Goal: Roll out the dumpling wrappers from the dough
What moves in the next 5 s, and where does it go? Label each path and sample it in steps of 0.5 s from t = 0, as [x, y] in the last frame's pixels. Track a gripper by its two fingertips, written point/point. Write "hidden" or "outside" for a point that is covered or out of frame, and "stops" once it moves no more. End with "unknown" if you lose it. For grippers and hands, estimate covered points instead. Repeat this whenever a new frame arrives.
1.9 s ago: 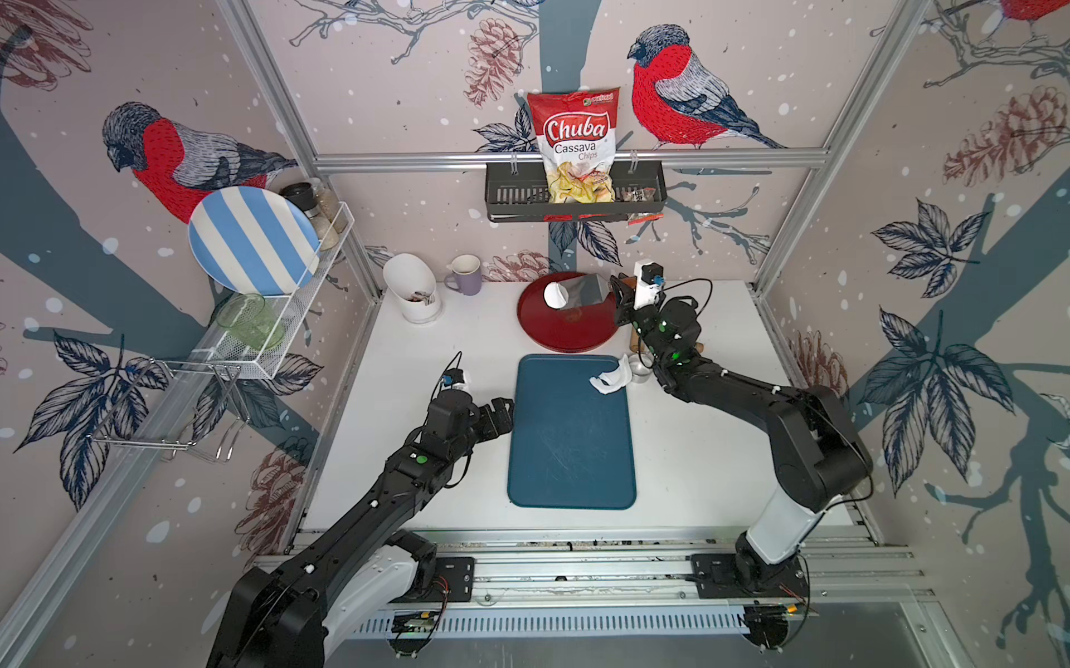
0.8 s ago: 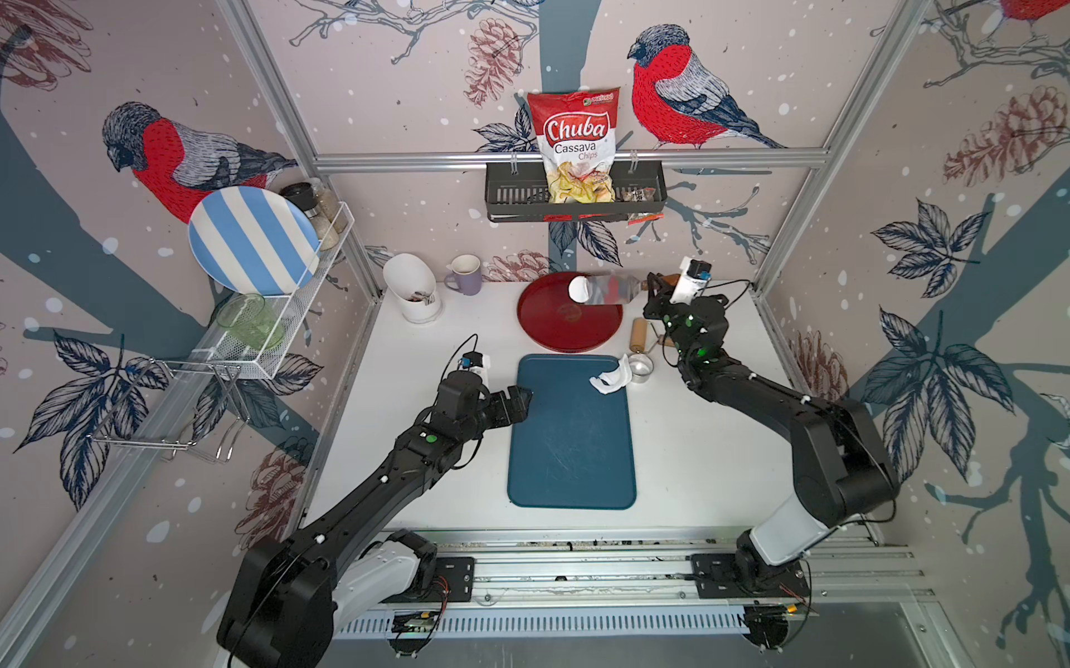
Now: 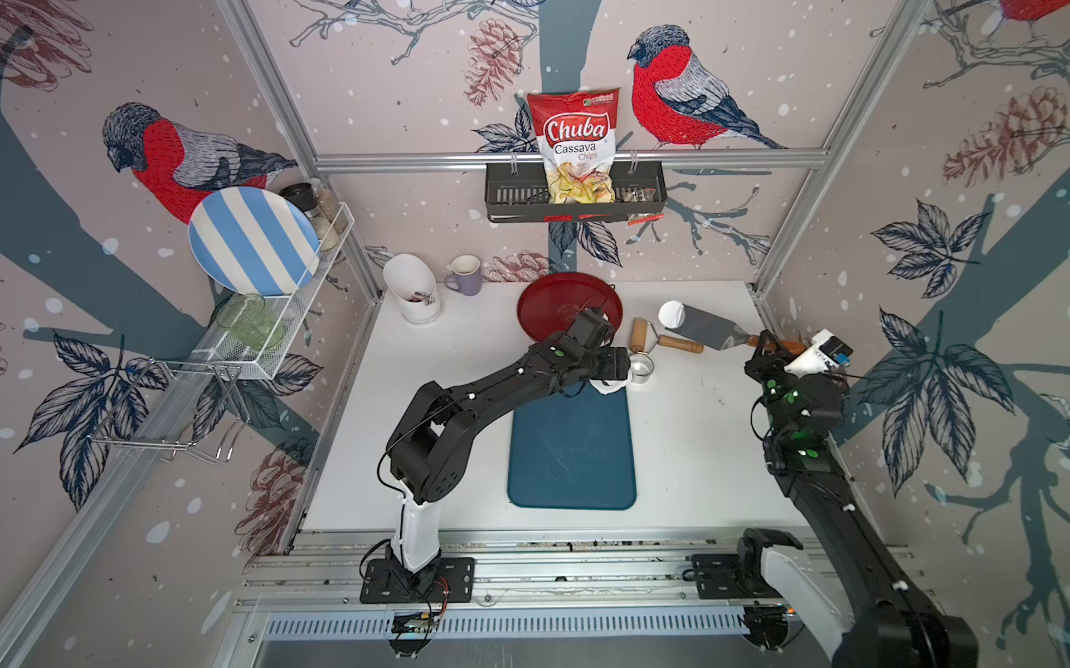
metal spatula with wooden handle: [722, 332] [749, 337] [767, 341] [769, 343] [771, 346] [772, 347] [763, 348] [719, 344] [661, 331] [628, 320] [616, 316]
round white dough wrapper: [672, 314] [704, 312] [721, 311] [724, 313] [727, 314] [729, 316] [717, 320] [667, 326] [620, 329] hidden hidden
robot's left gripper: [599, 363]/[630, 363] [632, 344]/[653, 347] [647, 358]/[665, 364] [651, 364]/[665, 369] [652, 368]/[659, 371] [659, 366]/[660, 367] [673, 341]/[674, 341] [622, 338]/[623, 338] [569, 338]/[570, 338] [577, 325]/[578, 326] [589, 317]/[590, 317]
robot's right gripper: [766, 332]/[770, 335] [798, 345]/[802, 349] [815, 352]/[819, 357] [820, 360]/[824, 365] [821, 362]/[825, 366] [821, 362]/[826, 367] [819, 364]/[823, 369] [771, 343]/[776, 346] [683, 311]/[688, 312] [647, 296]/[652, 297] [639, 299]/[644, 299]

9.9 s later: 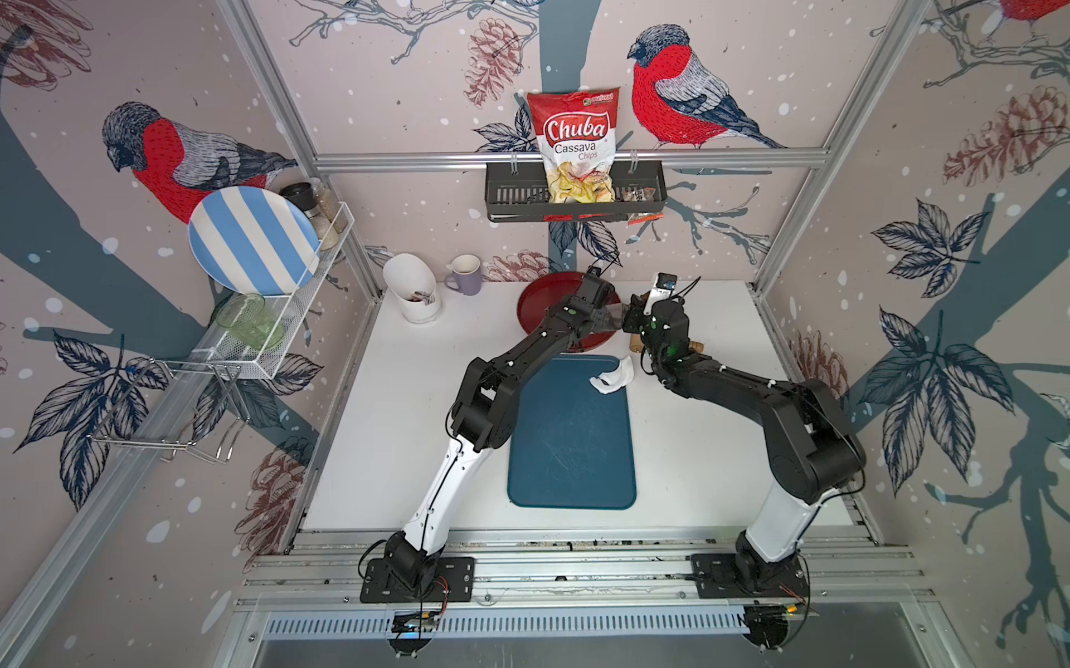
robot's left gripper: [585, 308]/[586, 309] [587, 316]/[588, 316] [587, 319]/[588, 319] [586, 320]/[587, 321] [586, 320]/[587, 320] [587, 320]/[588, 320] [584, 319]/[585, 319] [581, 317]/[582, 318] [583, 311]/[584, 311] [577, 312]/[578, 312] [550, 315]/[551, 315]

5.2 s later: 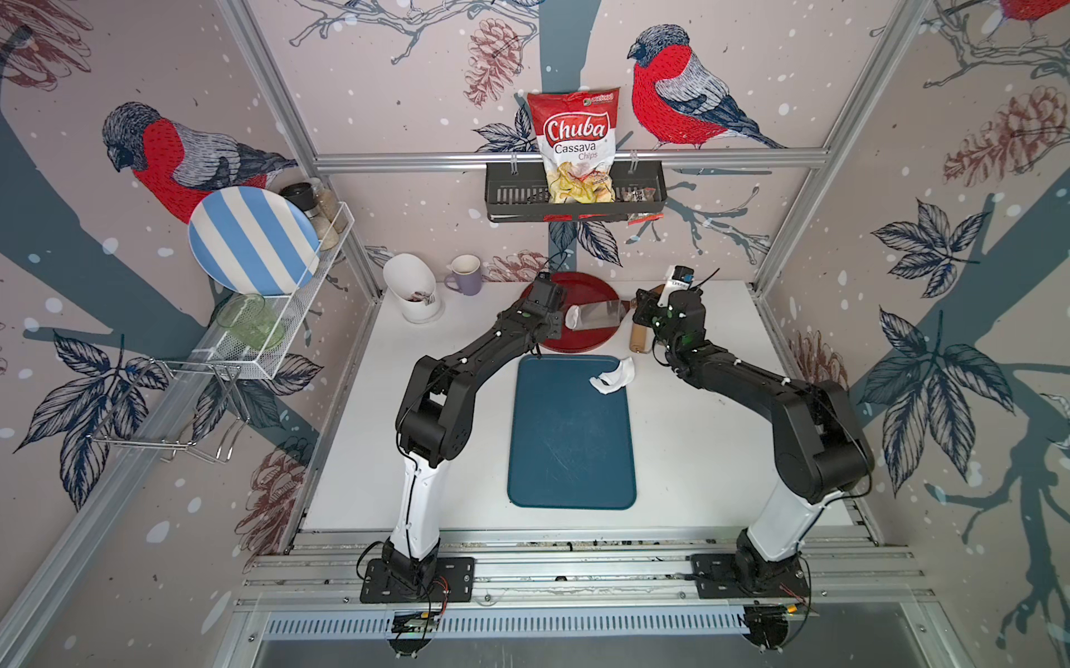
metal spatula with wooden handle: [610, 312] [601, 305] [592, 301] stops
robot's left gripper: [544, 319]/[545, 320] [536, 310]/[537, 310] [543, 301]/[544, 301] [551, 290]/[552, 289] stops
robot's right gripper: [638, 291]/[643, 293] [623, 299]/[628, 298] [608, 298]/[613, 295] [599, 301]/[605, 298] [593, 303]/[598, 300] stops

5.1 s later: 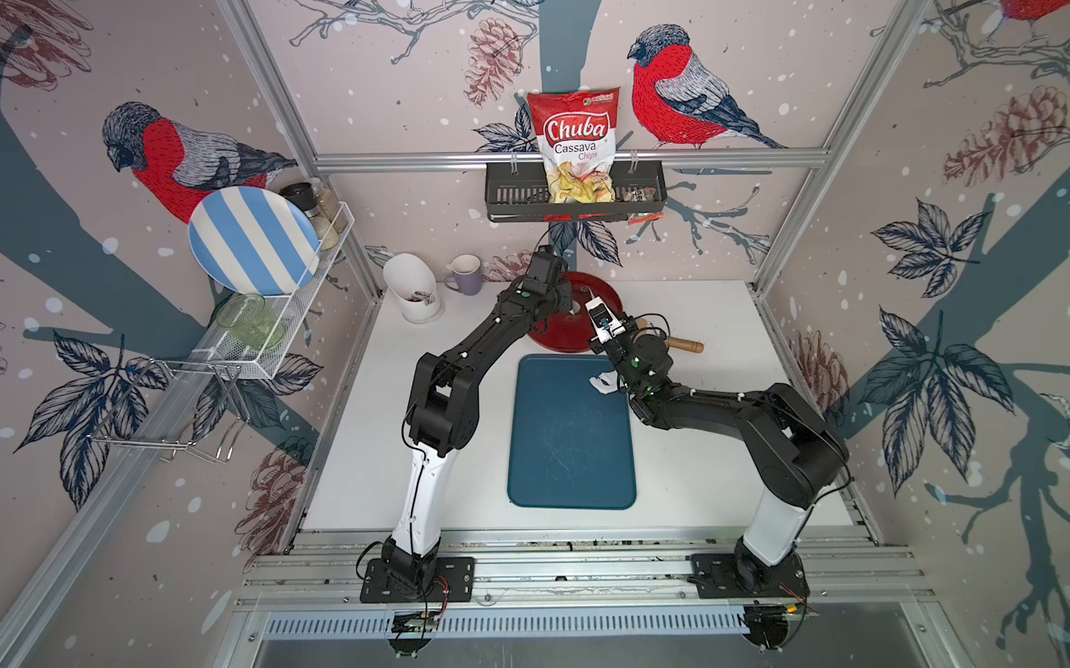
metal spatula with wooden handle: [585, 302] [584, 304] [583, 304] [585, 303] [590, 300] [599, 299] [626, 303] [659, 327] [679, 360] [687, 381] [688, 391]
robot's left gripper: [560, 293]/[560, 292] [562, 292]/[562, 292] [560, 296]/[561, 296] [560, 300]/[561, 300] [554, 308]/[555, 308] [550, 299]/[551, 299] [524, 318]/[525, 318] [485, 351]/[486, 351] [468, 362]/[469, 362] [467, 369]/[478, 367] [454, 366]/[490, 356]
robot's right gripper: [589, 302]/[594, 298] [587, 303]/[592, 299] [587, 304]/[592, 301] [589, 303]/[595, 299] [596, 298]/[601, 295] [604, 296]/[610, 294] [648, 289]/[654, 289] [692, 318]/[698, 320] [720, 353]/[724, 356] [740, 383]/[744, 387] [733, 383]/[737, 387]

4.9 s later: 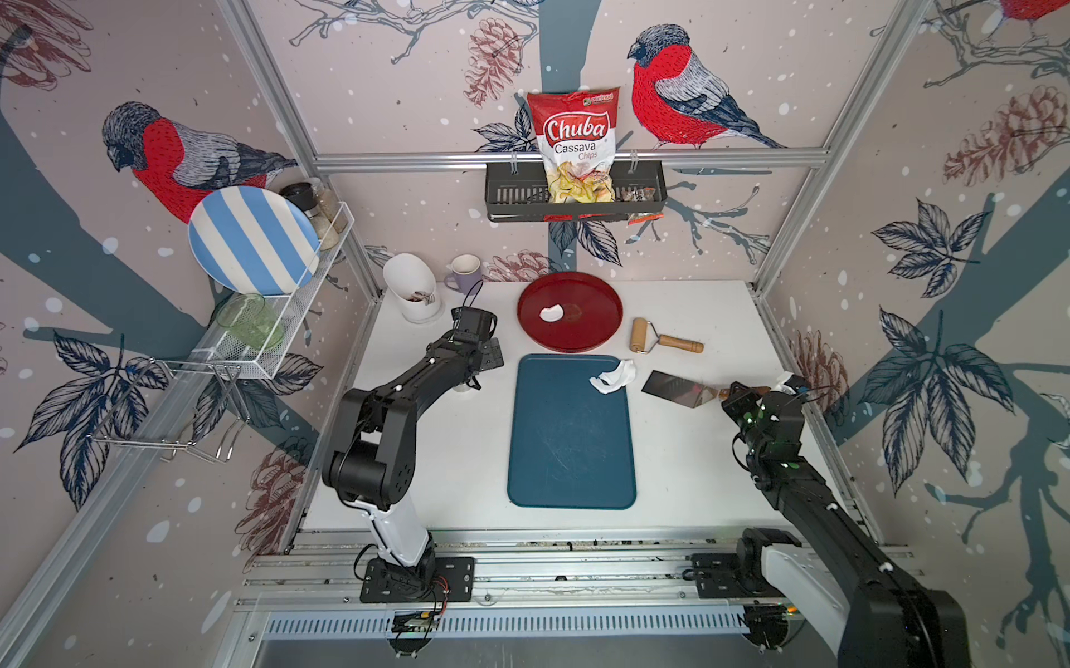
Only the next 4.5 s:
robot's left gripper: [454, 363]/[490, 354] [452, 385]/[488, 372] [440, 391]/[476, 376] [426, 396]/[464, 381] [416, 387]/[457, 377] [411, 380]/[450, 374] stops
robot's right gripper: [736, 385]/[739, 389] [729, 377]/[744, 394] [743, 377]/[771, 409] [753, 374]/[785, 403] [684, 373]/[722, 380] [694, 374]/[736, 379] [712, 377]/[755, 385] [709, 369]/[751, 377] [710, 368]/[752, 377] unknown

